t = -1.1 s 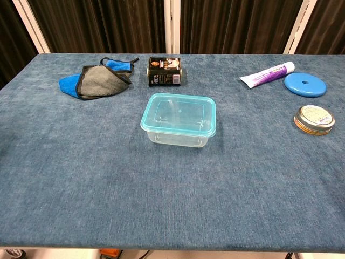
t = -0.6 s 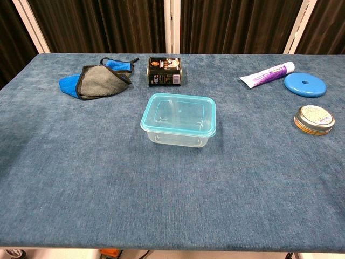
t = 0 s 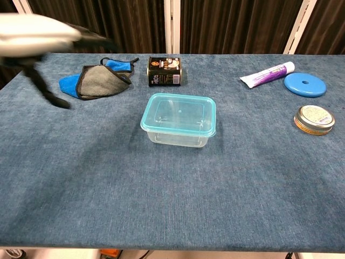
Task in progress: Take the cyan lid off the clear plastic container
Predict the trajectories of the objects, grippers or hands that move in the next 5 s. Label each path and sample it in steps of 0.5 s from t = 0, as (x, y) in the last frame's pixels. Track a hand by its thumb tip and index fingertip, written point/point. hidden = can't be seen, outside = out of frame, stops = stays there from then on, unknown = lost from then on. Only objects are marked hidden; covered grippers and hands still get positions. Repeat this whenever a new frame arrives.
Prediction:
cyan plastic lid: (180, 114) (180, 114) (180, 114) (180, 114) (183, 114) (189, 116) (194, 117) stops
clear plastic container: (178, 121) (178, 121) (178, 121) (179, 121) (182, 121) (188, 123) (194, 124) stops
left robot hand: (69, 106)/(115, 47) (139, 132)/(188, 85) (153, 136)/(192, 92) (156, 137)/(189, 94) (161, 139)/(190, 95) (168, 141)/(195, 98) (173, 143)/(200, 99) stops
right robot hand: outside outside outside outside (315, 117)/(289, 51) (253, 137)/(227, 64) (228, 142)/(203, 70) (220, 144)/(194, 71) (217, 141)/(193, 67) (218, 138)/(196, 64) (219, 135)/(198, 59)

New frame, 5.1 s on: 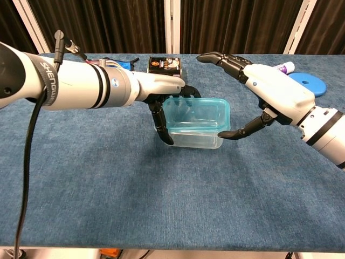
cyan plastic lid: (194, 115) (194, 114) (194, 112) (196, 111) (196, 106) (197, 102) (208, 94) (235, 73) (285, 56) (286, 67) (263, 82)
clear plastic container: (194, 124) (194, 123) (194, 122) (196, 124) (198, 124) (201, 124) (218, 126) (244, 128) stops
left robot hand: (172, 144)/(199, 100) (173, 143)/(199, 99) (173, 143)/(199, 98) (173, 146)/(202, 99) (171, 145)/(202, 94) (164, 138)/(195, 87) (143, 124)/(172, 72) (111, 104)/(136, 51) (78, 99)/(101, 44) (44, 100)/(66, 42) (22, 100)/(44, 40)
right robot hand: (219, 135)/(198, 58) (220, 130)/(200, 58) (219, 126)/(200, 67) (219, 117)/(200, 66) (224, 107)/(203, 70) (227, 94)/(204, 71) (235, 77)/(210, 53) (252, 44)/(229, 20) (291, 19)/(269, 7) (288, 40)/(268, 23) (283, 62)/(268, 24)

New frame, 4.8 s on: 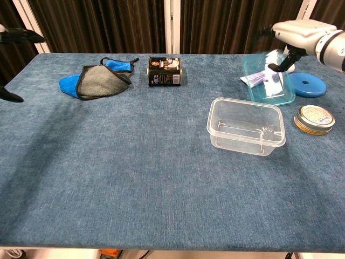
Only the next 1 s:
cyan plastic lid: (268, 79) (256, 86) (256, 86)
right robot hand: (269, 66)/(255, 39) (305, 56)/(287, 2) outside

